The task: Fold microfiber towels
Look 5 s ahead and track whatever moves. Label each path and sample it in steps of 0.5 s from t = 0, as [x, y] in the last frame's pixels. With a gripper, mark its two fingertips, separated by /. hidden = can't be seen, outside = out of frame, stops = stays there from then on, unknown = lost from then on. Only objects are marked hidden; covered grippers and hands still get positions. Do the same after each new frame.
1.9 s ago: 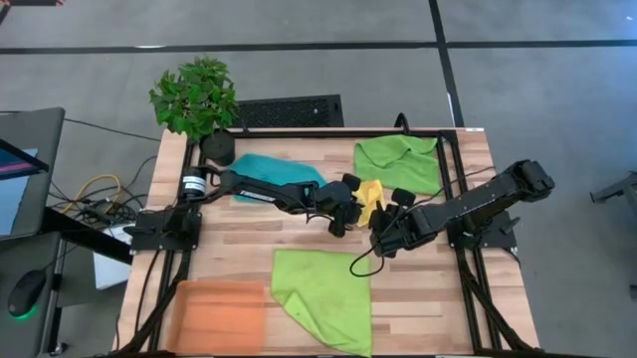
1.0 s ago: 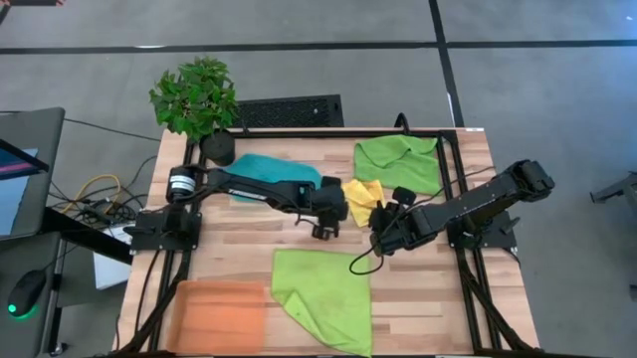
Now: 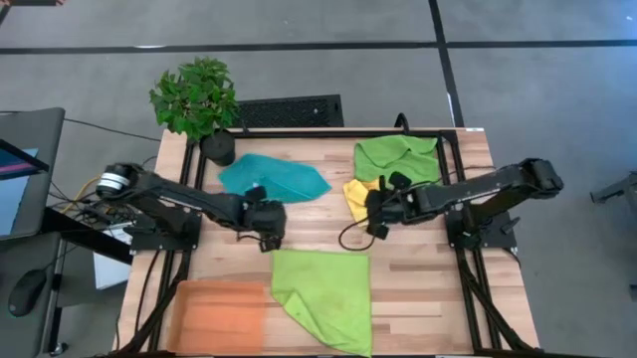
robot's right gripper: [372, 204]/[375, 197] [372, 206]/[373, 198] [375, 202]/[376, 195] [382, 191]/[385, 185] [365, 205]/[366, 197] [368, 200]/[369, 193] [370, 199]/[370, 192] [371, 189]/[371, 188] [381, 183]/[382, 183] [380, 187]/[385, 179] [362, 189]/[370, 176]

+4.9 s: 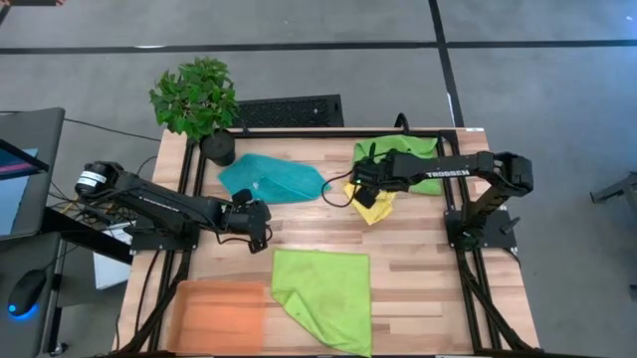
yellow towel: [369, 200] [369, 200] [369, 200] [370, 199] [369, 197] [368, 195] [367, 194] [367, 194] [368, 195] [361, 200] [342, 212]
robot's left gripper: [266, 215]/[270, 225] [266, 215]/[270, 225] [266, 215]/[270, 225] [270, 216]/[274, 225] [302, 201]/[308, 206] [344, 203]/[347, 212] [354, 206]/[353, 216] [362, 203]/[361, 213] [357, 199]/[357, 209] [349, 208]/[349, 208] [331, 222]/[331, 222]
robot's right gripper: [369, 183]/[377, 172] [360, 200]/[364, 186] [363, 185]/[368, 172] [368, 185]/[375, 172] [366, 188]/[375, 175] [375, 199]/[383, 185] [378, 200]/[385, 186] [378, 200]/[385, 186] [378, 200]/[385, 186] [378, 200]/[385, 186] [382, 204]/[388, 190]

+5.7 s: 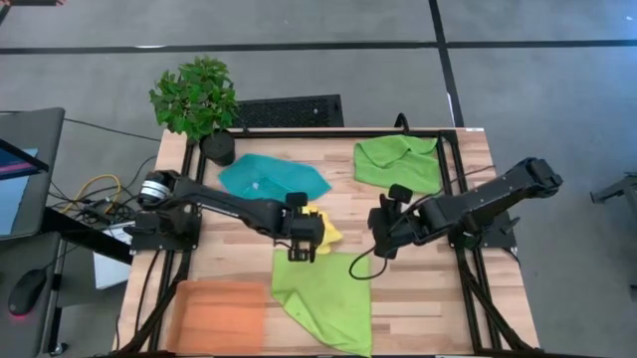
yellow towel: [316, 229] [287, 245] [259, 262] [231, 278] [227, 292] [225, 305] [225, 315] [231, 320] stops
robot's left gripper: [308, 227]/[308, 227] [276, 244]/[277, 244] [246, 268]/[246, 268] [217, 282]/[217, 282] [212, 305]/[213, 305] [210, 320]/[210, 320] [214, 320]/[214, 320] [219, 325]/[220, 327] [218, 321]/[223, 331] [230, 319]/[232, 328] [223, 311]/[225, 320]
robot's right gripper: [373, 225]/[377, 209] [367, 230]/[371, 214] [353, 239]/[354, 221] [348, 237]/[349, 219] stops

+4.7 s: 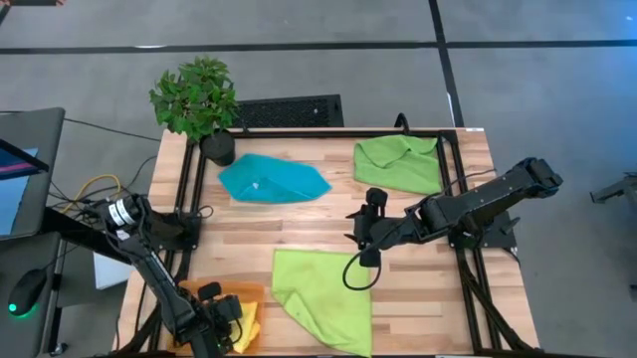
yellow towel: [232, 323] [229, 319] [225, 315] [222, 310] stops
robot's left gripper: [227, 316]/[229, 325] [219, 302]/[221, 311] [216, 298]/[219, 306] [236, 286]/[239, 295] [251, 265]/[254, 273] [252, 264]/[255, 273] [252, 264]/[255, 273] [252, 264]/[255, 273] [252, 264]/[255, 273] [258, 256]/[261, 264] [282, 246]/[283, 254]
robot's right gripper: [346, 234]/[347, 216] [346, 234]/[347, 216] [346, 234]/[347, 216] [356, 243]/[357, 226] [363, 246]/[368, 232] [367, 247]/[374, 236] [365, 258]/[372, 246] [362, 263]/[368, 251] [365, 259]/[366, 255] [363, 254]/[363, 253] [366, 244]/[366, 244]

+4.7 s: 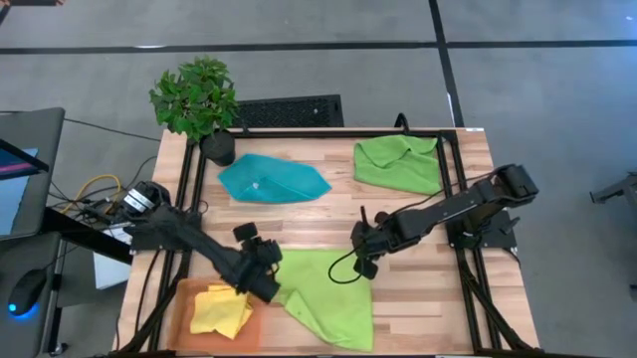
lime green towel: [326, 293] [331, 288] [336, 283] [337, 282] [338, 281] [339, 279] [339, 278] [339, 270] [340, 246] [338, 219] [339, 206]
robot's left gripper: [264, 244]/[267, 252] [293, 246]/[293, 255] [322, 237]/[320, 245] [333, 230]/[331, 238] [335, 237]/[332, 243] [320, 246]/[318, 251] [296, 248]/[295, 252] [295, 244]/[295, 244] [301, 213]/[301, 213] [304, 193]/[304, 193] [306, 186]/[306, 186]
robot's right gripper: [362, 250]/[362, 250] [370, 244]/[370, 244] [372, 243]/[372, 243] [371, 241]/[371, 241] [371, 238]/[371, 238] [372, 235]/[372, 235] [375, 235]/[375, 234] [375, 234]/[376, 234] [378, 211]/[379, 211] [382, 186]/[382, 185] [382, 182]/[382, 181]

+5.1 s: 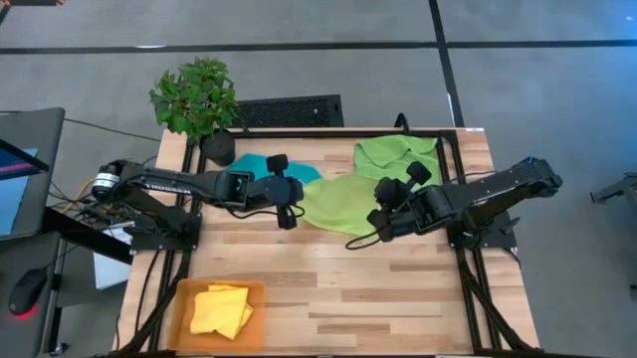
lime green towel: [339, 203] [338, 189] [334, 189] [329, 210] [324, 231] [322, 238] [322, 235] stops
robot's left gripper: [305, 186]/[305, 186] [306, 163]/[306, 163] [294, 195]/[294, 195] [279, 233]/[279, 233] [277, 257]/[277, 257] [276, 249]/[276, 249] [279, 233]/[279, 233] [277, 224]/[280, 229] [276, 235]/[277, 245] stops
robot's right gripper: [382, 181]/[382, 180] [387, 160]/[387, 160] [381, 191]/[382, 190] [380, 238]/[380, 238] [372, 260]/[372, 260] [368, 247]/[368, 247] [367, 225]/[367, 225] [366, 219]/[368, 217] [360, 221]/[365, 214] [353, 237]/[357, 228] [354, 241]/[357, 232]

